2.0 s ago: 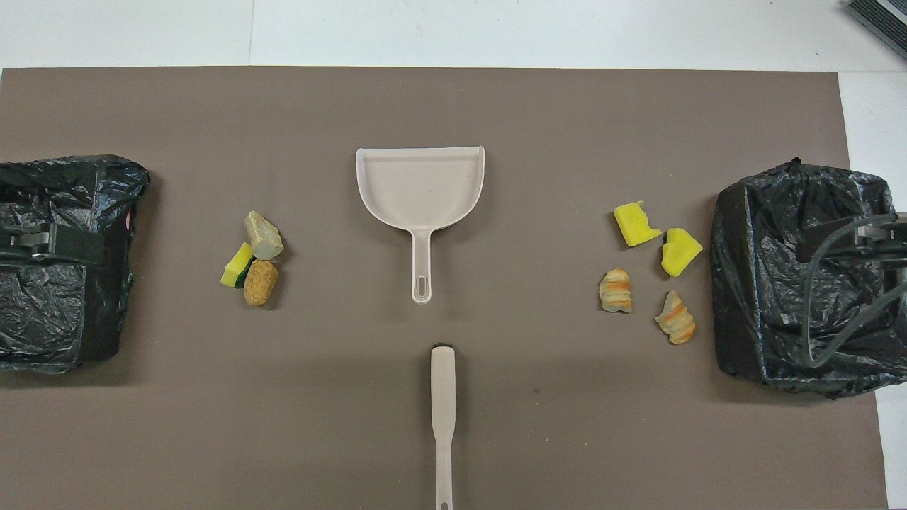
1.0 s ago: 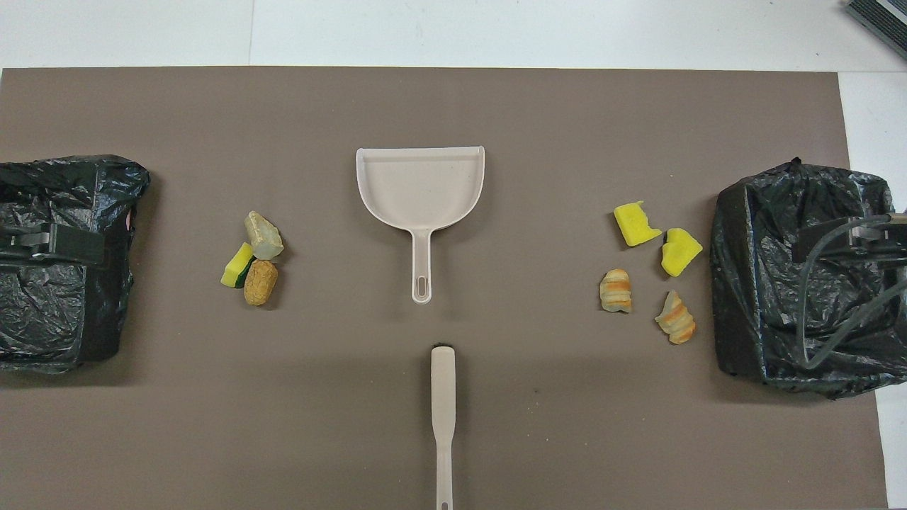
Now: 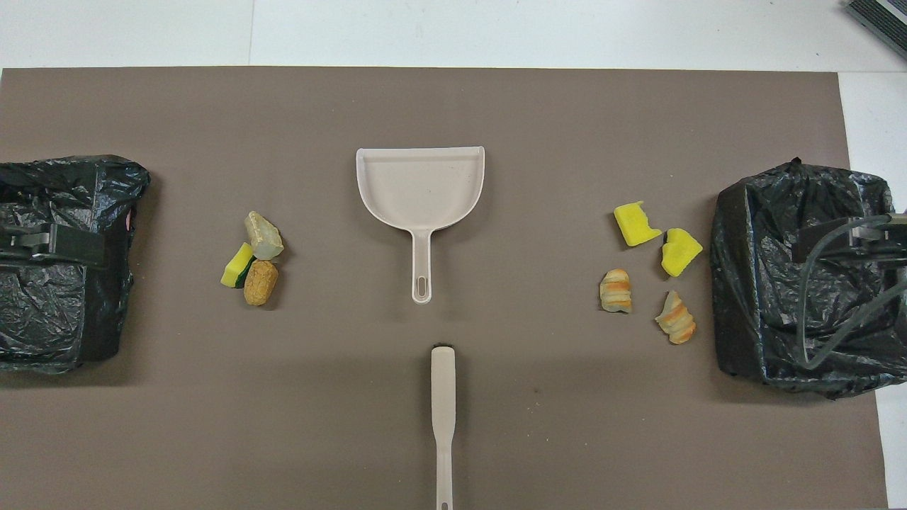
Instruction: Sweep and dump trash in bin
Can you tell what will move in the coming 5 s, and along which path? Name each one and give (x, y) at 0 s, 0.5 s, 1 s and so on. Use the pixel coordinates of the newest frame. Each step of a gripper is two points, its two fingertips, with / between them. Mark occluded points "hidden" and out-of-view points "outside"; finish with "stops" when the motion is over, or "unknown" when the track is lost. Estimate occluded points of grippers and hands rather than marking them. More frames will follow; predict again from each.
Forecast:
beige dustpan: (421, 203) (421, 203) (421, 203) (421, 203) (421, 203) (421, 203) (421, 203) (421, 203) (426, 201) (444, 187) (491, 164)
robot's left gripper: (96, 255)/(10, 260) (96, 246)/(10, 250) (134, 250)/(52, 252) (201, 223)/(130, 220) (247, 247)/(179, 240) (298, 384)/(234, 370) (340, 445)/(279, 429) (357, 452)/(298, 438) (357, 452)/(298, 439) (374, 450)/(316, 437) (449, 466)/(393, 455)
robot's right gripper: (882, 256)/(801, 250) (839, 255)/(763, 252) (762, 254)/(691, 259) (685, 239)/(621, 248) (601, 228)/(542, 234) (541, 233)/(485, 234) (476, 236)/(422, 232) (447, 255)/(396, 254) (435, 263)/(418, 262) (460, 237)/(441, 237) (537, 222)/(520, 229)

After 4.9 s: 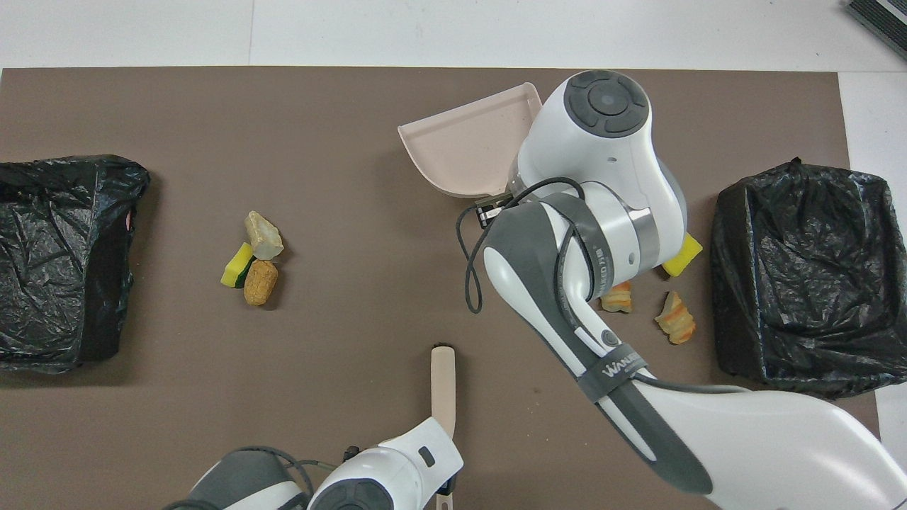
beige dustpan: (485, 156) (516, 191) (511, 221) (510, 240) (507, 247) (504, 254) (499, 253) (489, 264) (474, 278) (471, 284) (471, 287)
beige hand brush: (444, 425) (444, 425) (444, 428) (432, 425) (334, 382) (223, 333) (178, 301) (191, 298) (248, 298) (319, 310) (394, 330)
yellow and green sponge piece: (237, 265) (237, 265) (237, 265) (237, 265) (237, 265) (237, 265) (237, 265) (237, 265) (275, 262) (348, 269) (430, 285)
pale striped croissant piece: (264, 235) (264, 235) (264, 235) (264, 235) (264, 235) (264, 235) (264, 235) (264, 235) (285, 227) (321, 228) (355, 237)
golden brown nugget: (261, 282) (261, 282) (261, 282) (261, 282) (261, 282) (261, 282) (261, 282) (261, 282) (289, 286) (354, 304) (430, 331)
robot's left gripper: (437, 465)/(379, 453) (461, 460)/(407, 450) (457, 466)/(428, 461) (437, 465)/(422, 463) (369, 435)/(351, 436) (232, 372)/(214, 372) (157, 325)/(140, 325) (193, 329)/(177, 329) (253, 329)/(238, 329) (336, 339)/(322, 338) (402, 363)/(387, 361)
robot's right gripper: (524, 221)/(506, 227) (576, 231)/(563, 244) (588, 228)/(584, 246) (585, 237)/(582, 255) (579, 249)/(577, 267) (579, 250)/(577, 268) (575, 247)/(573, 265) (564, 257)/(563, 275) (544, 268)/(544, 286) (546, 276)/(546, 294) (546, 277)/(545, 294)

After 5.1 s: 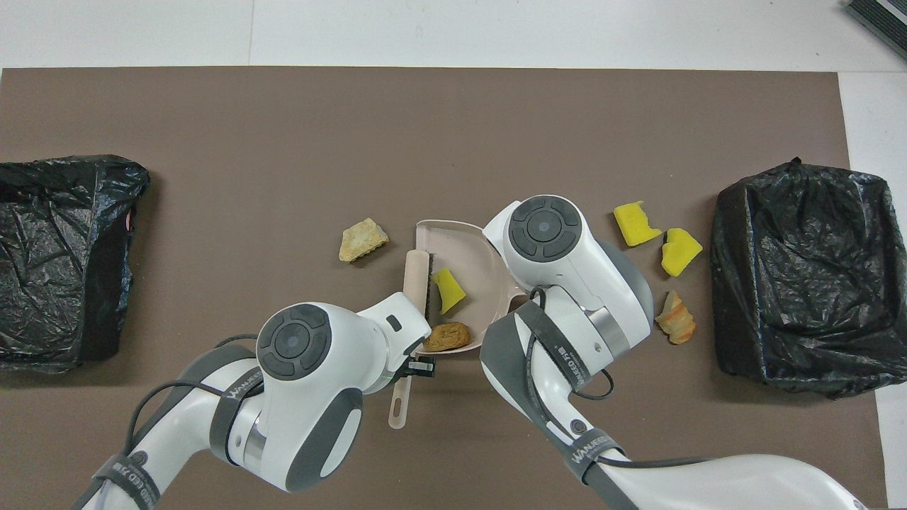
beige dustpan: (471, 288) (471, 288) (471, 288) (471, 288) (471, 288) (471, 288) (471, 288) (492, 284) (508, 281) (486, 288) (479, 292)
beige hand brush: (410, 334) (343, 289) (288, 261) (326, 272) (380, 306) (415, 338) (414, 358) (344, 350) (358, 398) (389, 358) (395, 336)
yellow and green sponge piece: (448, 289) (375, 242) (326, 217) (337, 215) (378, 237) (421, 260) (421, 262) (430, 259) (448, 262) (425, 269) (436, 265)
pale striped croissant piece: (363, 239) (365, 243) (366, 245) (378, 249) (416, 261) (446, 270) (444, 269) (460, 269) (475, 269) (454, 276) (453, 283)
golden brown nugget: (446, 337) (442, 336) (441, 336) (441, 336) (444, 336) (447, 337) (445, 336) (467, 334) (485, 332) (466, 339) (460, 341)
robot's left gripper: (413, 363)/(398, 362) (370, 332)/(354, 332) (289, 292)/(273, 290) (312, 294)/(297, 292) (389, 343)/(375, 339) (413, 374)/(399, 368) (407, 392)/(392, 385) (345, 383)/(327, 382) (363, 432)/(346, 433) (400, 389)/(384, 389) (399, 365)/(384, 363)
robot's right gripper: (546, 277)/(545, 295) (546, 277)/(545, 295) (546, 277)/(545, 295) (545, 277)/(545, 295) (546, 278)/(545, 295) (546, 277)/(545, 295) (546, 277)/(546, 295) (565, 267)/(566, 284) (579, 258)/(580, 276) (558, 267)/(560, 284) (553, 271)/(555, 288)

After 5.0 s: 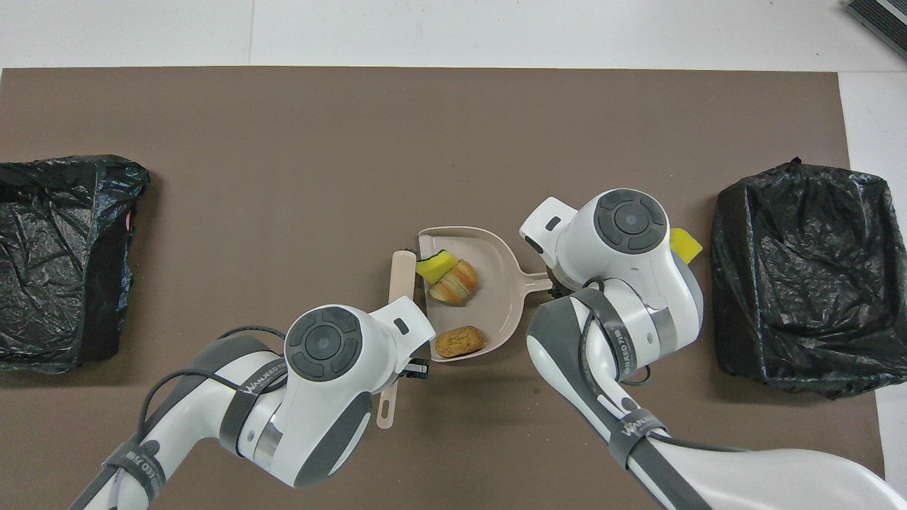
beige hand brush: (395, 334) (425, 355) (407, 386) (397, 428) (400, 425) (402, 422) stops
yellow and green sponge piece: (437, 265) (473, 286) (459, 284) stops
pale striped croissant piece: (453, 283) (487, 306) stops
robot's left gripper: (400, 365)/(385, 363) (427, 391)/(412, 387) (405, 413)/(389, 409) (405, 464)/(386, 464) (408, 469)/(391, 470) (412, 466)/(395, 467) stops
robot's right gripper: (553, 271)/(555, 288) (551, 275)/(552, 287) (552, 273)/(554, 289) (552, 262)/(557, 299) (558, 252)/(564, 303) (575, 245)/(581, 296) (578, 242)/(587, 293) (569, 247)/(583, 297) (557, 250)/(572, 300) (553, 252)/(569, 302) (557, 270)/(566, 296)

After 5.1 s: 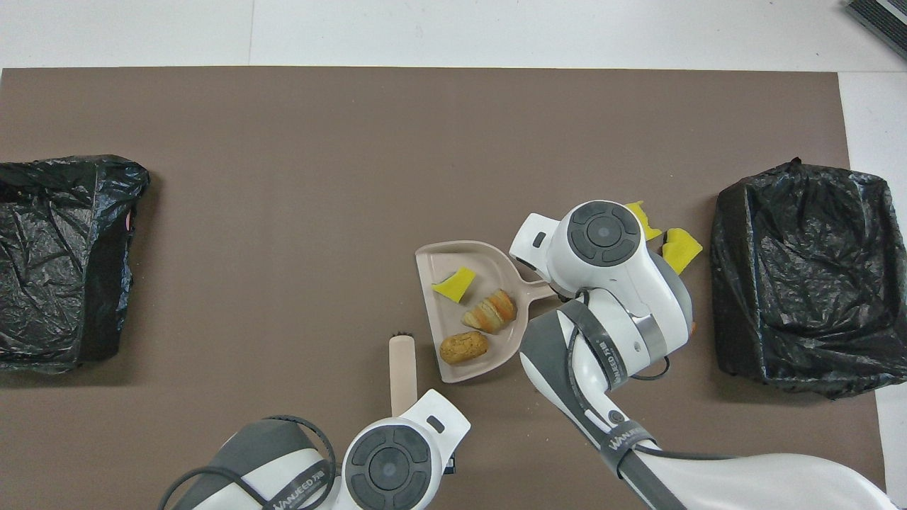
beige dustpan: (483, 305) (486, 310) (486, 305) (503, 281) (502, 275) (491, 276) (493, 278) (500, 280) (500, 283) (519, 276) (573, 250)
beige hand brush: (405, 418) (410, 412) (412, 408) (417, 408) stops
yellow and green sponge piece: (453, 285) (458, 296) (461, 289) (481, 265) (481, 257) (470, 259) (472, 261) (479, 263) (479, 268) (498, 263) (549, 237)
pale striped croissant piece: (490, 312) (495, 323) (495, 319) (510, 298) (508, 290) (497, 292) (499, 294) (506, 296) (506, 300) (524, 294) (574, 272)
golden brown nugget: (463, 347) (475, 358) (473, 353) (484, 328) (480, 320) (470, 321) (473, 324) (480, 326) (481, 330) (499, 323) (546, 300)
robot's left gripper: (414, 461)/(398, 462) (419, 454)/(402, 455) (423, 447)/(407, 448) (428, 439)/(412, 440) (434, 435)/(418, 437) stops
robot's right gripper: (559, 274)/(564, 292) (560, 275)/(565, 291) (563, 275)/(567, 292) (582, 261)/(584, 278) (580, 257)/(581, 274) (564, 260)/(566, 278) (566, 263)/(568, 280) (576, 262)/(578, 278) (577, 257)/(582, 283) (592, 258)/(594, 275) (646, 236)/(647, 254)

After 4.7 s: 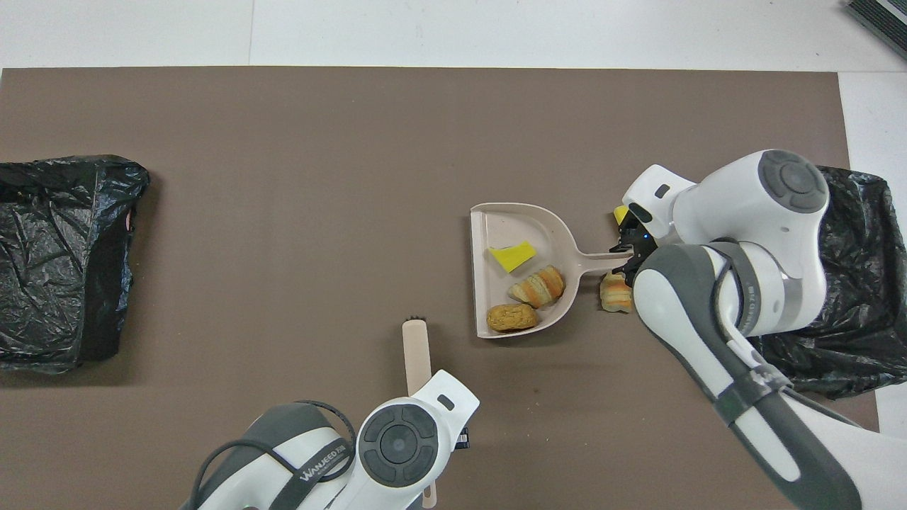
beige dustpan: (533, 269) (613, 231) (770, 227) (846, 257) (893, 270) (898, 266) (903, 269) (905, 270) (869, 256) (811, 210) (709, 191)
beige hand brush: (421, 407) (427, 409) (434, 415) (435, 412) (440, 415) stops
yellow and green sponge piece: (512, 256) (586, 218) (738, 213) (823, 242) (868, 254) (851, 243) (868, 241) (846, 283) hidden (839, 296) hidden
pale striped croissant piece: (537, 288) (610, 257) (756, 255) (836, 281) (867, 289) (818, 282) (796, 251) (792, 250) (791, 252) hidden hidden
golden brown nugget: (512, 317) (579, 284) (721, 279) (805, 309) (825, 318) (803, 316) (794, 343) (793, 345) (794, 344) (794, 344) hidden
robot's left gripper: (432, 437)/(417, 439) (440, 439)/(425, 442) (446, 443)/(431, 445) (447, 442)/(432, 443) (451, 437)/(428, 440) (452, 407)/(397, 413) (383, 336)/(324, 346) (272, 311)/(211, 319) (188, 300)/(126, 305) (99, 289)/(19, 291) (79, 310)/outside
robot's right gripper: (617, 249)/(619, 267) (704, 222)/(705, 242) (872, 230)/(871, 250) outside outside outside outside outside outside outside (792, 252)/(770, 260)

